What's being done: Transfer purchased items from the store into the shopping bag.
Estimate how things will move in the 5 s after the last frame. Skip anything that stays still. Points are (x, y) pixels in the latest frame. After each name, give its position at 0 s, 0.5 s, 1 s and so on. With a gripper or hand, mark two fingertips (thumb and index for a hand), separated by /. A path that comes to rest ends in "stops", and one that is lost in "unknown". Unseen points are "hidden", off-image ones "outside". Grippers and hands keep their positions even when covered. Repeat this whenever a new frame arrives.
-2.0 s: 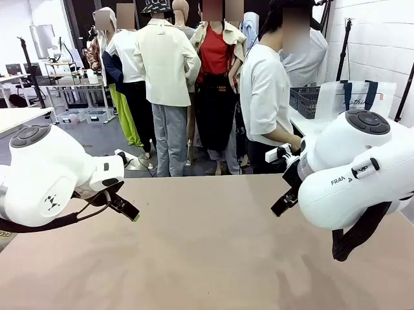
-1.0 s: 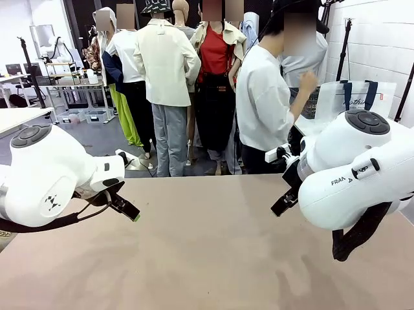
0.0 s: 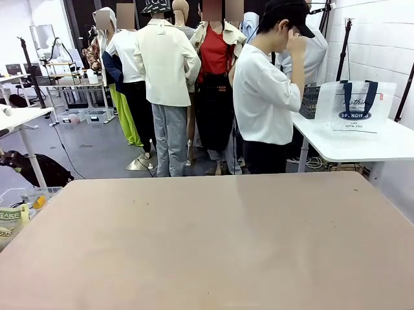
white shopping bag with navy handles: (355, 107) (355, 107) (355, 107) (342, 100) (304, 96) (258, 109) (213, 130) (204, 165) (204, 196) stops
hand on the left: (296, 35)/(291, 30) (319, 87)/(325, 92) (321, 109)/(330, 114) (308, 108)/(315, 113) (271, 108)/(278, 112) (232, 114)/(236, 120) (200, 120)/(198, 128) (198, 130)/(193, 140) (198, 146)/(193, 156) (188, 168)/(184, 177) (186, 171)/(183, 180)
hand on the right: outside outside outside outside outside (270, 158)/(274, 164) (263, 166)/(268, 170) (264, 169)/(268, 174) (265, 170)/(269, 176) (260, 171)/(264, 176) (257, 169)/(262, 175)
robot's left gripper: (18, 168)/outside (11, 174)/outside (13, 174)/outside (12, 174)/outside (12, 174)/outside (12, 174)/outside (12, 174)/outside (12, 174)/outside (12, 174)/outside (40, 154)/(6, 152) (132, 120)/(109, 117)
robot's right gripper: outside outside outside outside outside outside outside outside outside outside (353, 92)/(324, 92)

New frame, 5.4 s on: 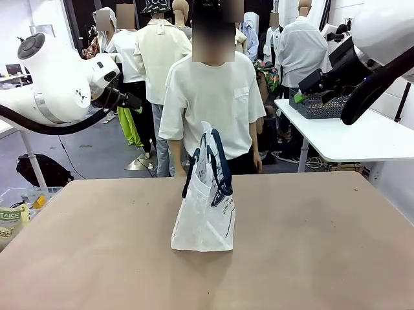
white shopping bag with navy handles: (204, 196) (204, 196) (204, 196) (205, 196) (205, 196) (205, 197) (205, 197) (204, 198) (204, 197) (206, 193) (205, 185)
hand on the left: (185, 174)/(181, 182) (192, 168)/(188, 176) (196, 165)/(193, 172) outside outside outside outside outside outside outside (255, 112)/(260, 120)
robot's left gripper: (140, 111)/(117, 110) (158, 109)/(136, 108) (199, 114)/(178, 118) (211, 129)/(190, 133) (213, 134)/(192, 137) (209, 136)/(187, 137) (206, 138)/(184, 138) (203, 137)/(185, 137) (198, 139)/(190, 140) (195, 140)/(195, 140) (182, 134)/(181, 134)
robot's right gripper: (323, 103)/(297, 100) (297, 109)/(272, 105) (239, 144)/(213, 134) (233, 163)/(207, 155) (228, 174)/(201, 167) (231, 175)/(204, 170) (234, 175)/(207, 171) (229, 177)/(209, 175) (222, 177)/(216, 177) (221, 178)/(220, 178) (235, 176)/(234, 176)

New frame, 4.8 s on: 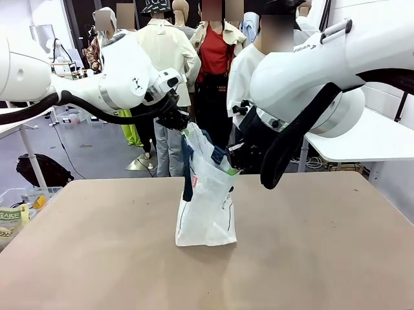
white shopping bag with navy handles: (207, 190) (202, 180) (190, 178) (174, 175) (172, 178) (173, 181) stops
dark gray plastic basket: hidden hidden (260, 125) (262, 153) (265, 165) (268, 175) (270, 182) stops
flat brown notebook: hidden hidden hidden hidden hidden (266, 171) (267, 179) (269, 175) (262, 154) (222, 123) (180, 125)
hand on the left: outside (251, 112)/(256, 121) (230, 110)/(235, 123) (234, 132)/(231, 144) (234, 144)/(232, 156) (234, 150)/(232, 165) (244, 160)/(240, 175) (259, 170)/(255, 181) (252, 147)/(249, 158) (219, 109)/(210, 116) (186, 96)/(173, 96)
hand on the right: outside outside outside outside outside (285, 142)/(292, 150) (287, 150)/(294, 159) stops
robot's left gripper: (189, 136)/(189, 136) (171, 132)/(171, 132) (150, 128)/(150, 128) (134, 124)/(134, 124) (143, 126)/(143, 126) (147, 127)/(147, 127) stops
robot's right gripper: (229, 177)/(228, 177) (240, 178)/(239, 178) (239, 171)/(238, 171) (220, 166)/(220, 166) (198, 168)/(197, 168) stops

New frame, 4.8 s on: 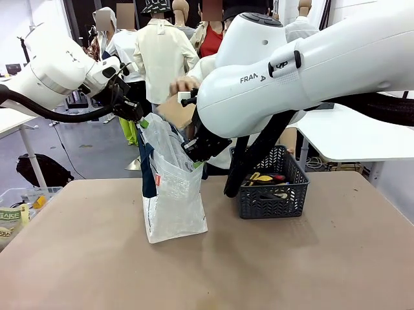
flat brown notebook: (181, 108) (179, 149) (176, 189) (177, 190) (177, 191) (177, 191) (177, 191) (177, 191) (177, 191) (178, 192) (181, 196)
yellow-handled tool: (268, 183) (268, 183) (268, 183) (268, 183) (268, 183) (268, 183) (269, 180) (264, 172) hidden (175, 134) (166, 198)
hand on the left: (188, 92)/(175, 94) (182, 102)/(169, 101) (176, 111)/(164, 108) (228, 147)/(218, 148) (281, 183)/(272, 187) (283, 183)/(276, 189) (283, 183)/(274, 188) (261, 154)/(251, 158) (211, 116)/(200, 121) (186, 117)/(174, 120) (179, 129)/(163, 133)

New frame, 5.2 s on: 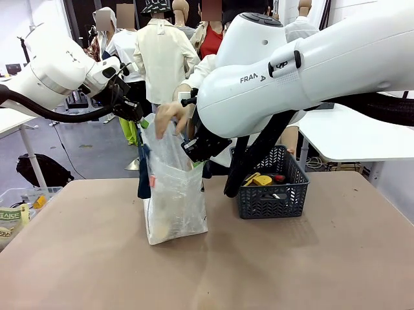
white marker with blue tip: (274, 194) (274, 194) (274, 194) (274, 194) (276, 192) (277, 188) (277, 183) hidden hidden hidden hidden
hand on the left: (177, 134)/(159, 138) (237, 134)/(227, 142) (264, 175)/(258, 183) (263, 182)/(257, 190) (272, 183)/(265, 192) (280, 182)/(273, 190) (259, 154)/(250, 161) (200, 122)/(189, 126) (194, 118)/(184, 123) (246, 154)/(239, 160) (276, 189)/(269, 194)

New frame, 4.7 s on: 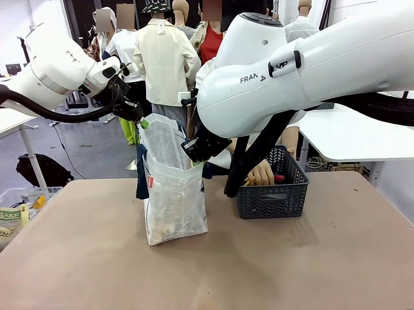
small black item with pink detail: (268, 193) (268, 193) (267, 177) (267, 161) (191, 120) (171, 132) hidden hidden hidden hidden hidden
hand on the left: (273, 182)/(267, 187) (278, 194)/(271, 198) (274, 178)/(266, 183) (270, 163)/(261, 167) (195, 116)/(185, 123) (183, 125)/(167, 133) (212, 120)/(203, 126) (243, 157)/(236, 161) (263, 176)/(257, 180) (274, 174)/(267, 182) (279, 172)/(269, 180)

